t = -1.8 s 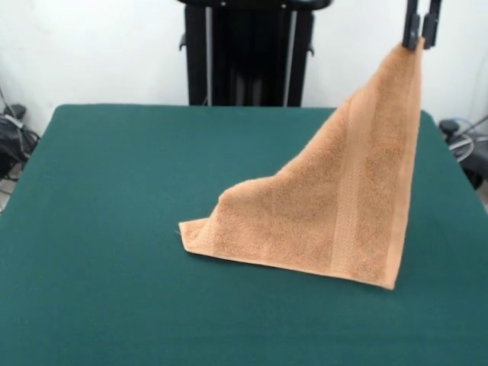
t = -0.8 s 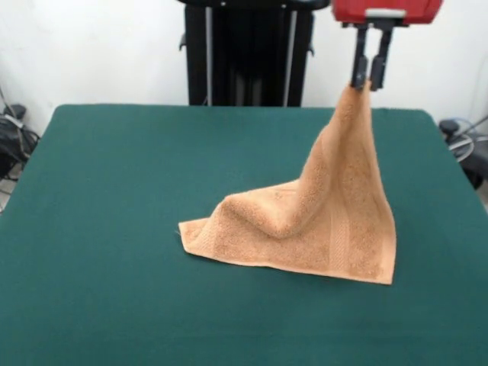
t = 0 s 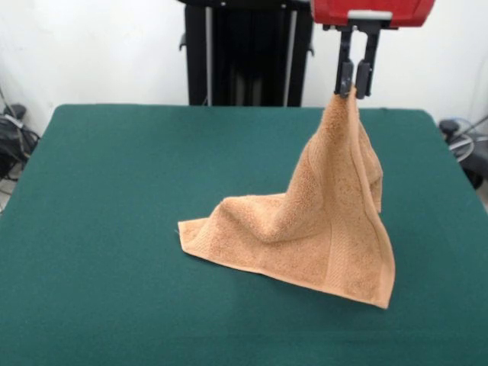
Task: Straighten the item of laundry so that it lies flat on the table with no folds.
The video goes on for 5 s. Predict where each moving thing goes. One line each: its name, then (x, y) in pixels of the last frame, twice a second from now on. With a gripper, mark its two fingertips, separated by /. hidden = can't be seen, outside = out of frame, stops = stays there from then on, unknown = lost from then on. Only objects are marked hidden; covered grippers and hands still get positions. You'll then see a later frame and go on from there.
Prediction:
orange towel: (314, 220) (309, 222) (306, 207) (311, 206) (313, 225) (313, 222) (312, 244) (312, 258) (311, 235) (299, 225) (286, 214)
gripper: (356, 96)/(356, 96) (349, 97)/(349, 97) (340, 49)/(340, 49) (342, 17)/(342, 17) (342, 25)/(342, 25) (342, 26)/(342, 26) (342, 44)/(342, 44) (342, 60)/(342, 60) (345, 38)/(345, 38) (324, 36)/(324, 36) (317, 38)/(317, 38)

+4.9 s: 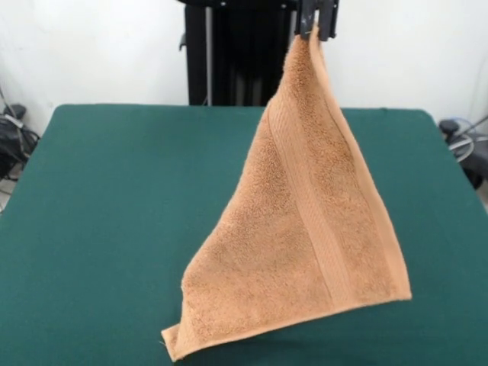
orange towel: (288, 214) (275, 211) (264, 210) (260, 213) (259, 217) (260, 219) (262, 225) (260, 231) (256, 233) (256, 232) (257, 228)
gripper: (317, 39)/(317, 39) (303, 47)/(303, 47) (287, 56)/(287, 56) (284, 62)/(284, 62) (287, 68)/(287, 68) (295, 76)/(295, 76) (306, 94)/(306, 94) (301, 116)/(301, 116) (289, 116)/(289, 116) (289, 108)/(289, 108) (294, 90)/(294, 90)

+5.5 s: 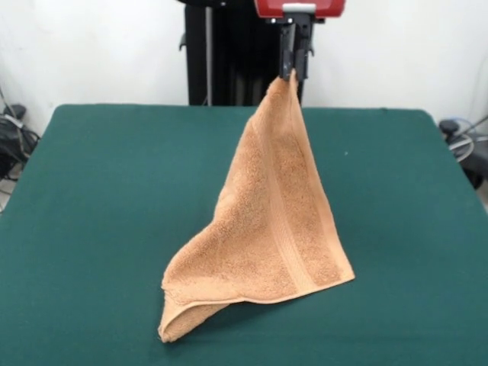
orange towel: (259, 221) (259, 218) (260, 215) (260, 208) (260, 207) (261, 211) (250, 216) (241, 230) stops
gripper: (297, 78)/(297, 78) (298, 71)/(298, 71) (300, 69)/(300, 69) (298, 62)/(298, 62) (298, 63)/(298, 63) (311, 74)/(303, 74) (324, 77)/(294, 77) (320, 77)/(290, 77) (352, 63)/(321, 64) (425, 29)/(391, 31) (441, 31)/(399, 34)

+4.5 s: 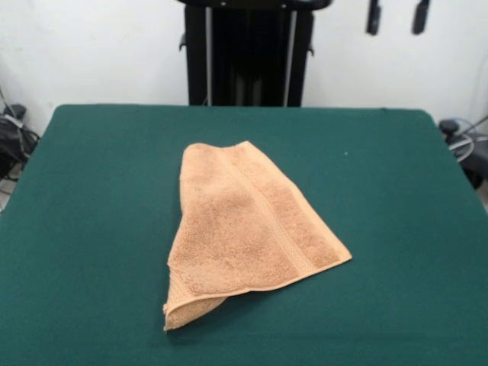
gripper: (433, 29)/(397, 30) (442, 31)/(400, 33) (486, 32)/(440, 35) (477, 81)/(427, 83) (437, 131)/(392, 132) (441, 142)/(398, 143) (434, 147)/(390, 148) (393, 165)/(349, 165) (384, 185)/(343, 184) (400, 187)/(360, 187) (409, 187)/(368, 187)

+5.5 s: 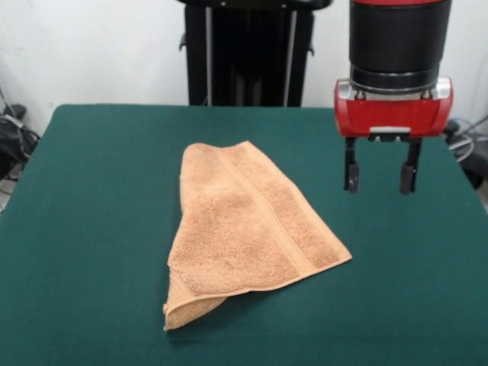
gripper: (404, 191)/(363, 191) (403, 208)/(362, 207) (410, 219)/(368, 218) (419, 222)/(374, 221) (420, 225)/(374, 225) (414, 231)/(368, 231) (418, 232)/(372, 233) (427, 232)/(381, 233) (393, 227)/(350, 228) (358, 229)/(319, 228) (365, 234)/(326, 234)

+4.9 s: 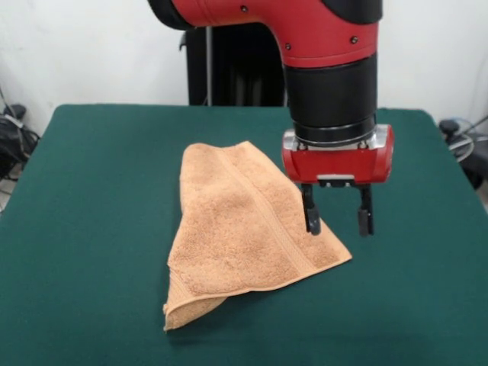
gripper: (364, 234)/(325, 233) (372, 236)/(334, 236) (371, 241)/(333, 240) (376, 245)/(338, 245) (377, 248)/(339, 248) (360, 248)/(325, 249) (353, 254)/(320, 255) (353, 264)/(321, 265) (361, 263)/(328, 264) (362, 260)/(328, 261) (363, 259)/(330, 261)

